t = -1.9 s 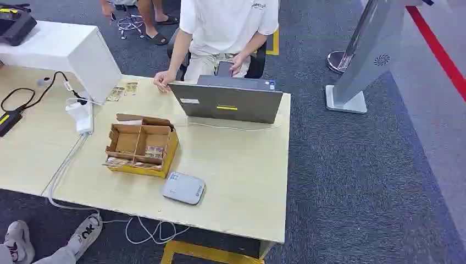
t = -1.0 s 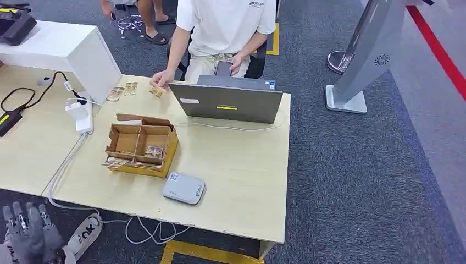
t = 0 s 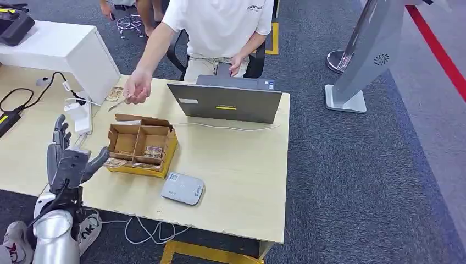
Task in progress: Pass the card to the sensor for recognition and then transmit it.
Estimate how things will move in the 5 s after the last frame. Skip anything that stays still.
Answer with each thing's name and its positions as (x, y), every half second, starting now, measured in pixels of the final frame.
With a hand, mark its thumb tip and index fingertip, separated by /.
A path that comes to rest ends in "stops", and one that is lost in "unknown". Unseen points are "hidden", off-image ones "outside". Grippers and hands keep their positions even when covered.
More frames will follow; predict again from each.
gold printed card: (119, 104) (127, 123) (126, 115) (124, 108) (163, 142) hidden (179, 194) (175, 175) (167, 143) (165, 113) (128, 100)
robot hand: (106, 148)/(60, 120) (111, 142)/(76, 95) (116, 127)/(99, 98) (121, 112)/(122, 102) (158, 145)/(161, 135) (174, 169)/(177, 160) (176, 188)/(179, 180) (173, 177)/(176, 168) (166, 146)/(169, 137) (160, 119)/(162, 110) (121, 105)/(121, 94)
human hand on the left: (127, 96)/(127, 102) (129, 117)/(131, 122) (136, 98)/(138, 105) (143, 80)/(145, 88) (162, 88)/(160, 93) (170, 91)/(167, 96) (170, 91)/(167, 96) (170, 91)/(167, 96) (170, 91)/(166, 96) (165, 90)/(161, 94) (124, 78)/(126, 94)

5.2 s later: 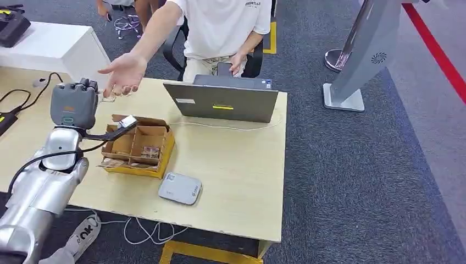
gold printed card: (104, 98) (124, 96) (144, 94) (161, 92) stops
robot hand: (97, 101)/(95, 90) (112, 113)/(113, 91) (128, 124)/(131, 91) (143, 142)/(149, 100) (154, 179)/(163, 137) (149, 184)/(157, 143) (142, 181)/(150, 140) (136, 178)/(142, 137) (134, 180)/(139, 140) (135, 178)/(141, 148) (137, 171)/(141, 157)
human hand on the left: (99, 71)/(106, 95) (118, 78)/(121, 95) (137, 85)/(137, 94) (153, 90)/(151, 95) (158, 90)/(157, 96) stops

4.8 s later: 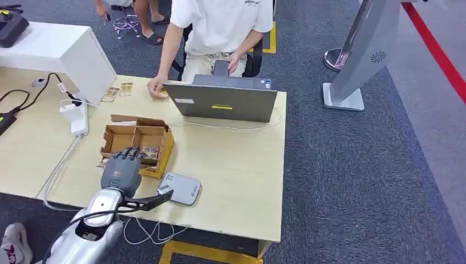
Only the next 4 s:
gold printed card: (141, 166) (142, 166) (148, 161) (136, 119) (115, 74) (127, 90) (137, 105) (138, 123) (135, 168)
robot hand: (136, 171)/(141, 156) (138, 171)/(142, 159) (143, 166)/(146, 156) (131, 126)/(132, 118) (108, 84)/(109, 71) (113, 99)/(116, 73) (108, 114)/(101, 76) (68, 128)/(21, 82) outside
human hand on the left: (158, 90)/(157, 96) (158, 90)/(157, 96) (159, 90)/(158, 96) (157, 90)/(155, 95) (148, 92)/(144, 96) (136, 96)/(130, 100) (126, 101)/(120, 106) (128, 119)/(122, 127) (127, 167)/(120, 169)

